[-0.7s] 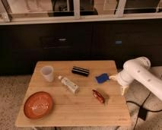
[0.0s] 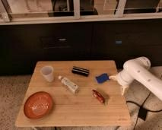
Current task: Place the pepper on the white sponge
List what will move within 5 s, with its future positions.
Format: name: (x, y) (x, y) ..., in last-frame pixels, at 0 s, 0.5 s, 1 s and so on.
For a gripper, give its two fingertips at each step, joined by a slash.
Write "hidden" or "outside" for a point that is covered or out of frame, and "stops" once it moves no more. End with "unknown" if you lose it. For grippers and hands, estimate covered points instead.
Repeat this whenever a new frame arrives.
robot's right gripper: (121, 94)/(109, 80) (121, 94)/(109, 80) (120, 94)/(108, 80) (116, 95)/(103, 80) (111, 95)/(100, 83) (109, 94)/(97, 82) (109, 94)/(97, 81) (108, 94)/(96, 80) (108, 93)/(96, 80) (107, 93)/(96, 79) (107, 92)/(96, 79)

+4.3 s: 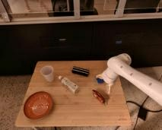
robot's right gripper: (107, 93)/(96, 79) (107, 93)/(96, 79) (106, 92)/(96, 78) (106, 92)/(96, 78) (106, 92)/(96, 78) (105, 92)/(96, 78) (105, 92)/(96, 77) (105, 92)/(96, 77) (104, 92)/(96, 77) stops

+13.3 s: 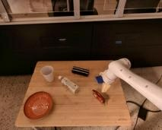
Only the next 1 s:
robot's right gripper: (102, 91)/(99, 76) (101, 91)/(99, 76) (97, 94)/(99, 80)

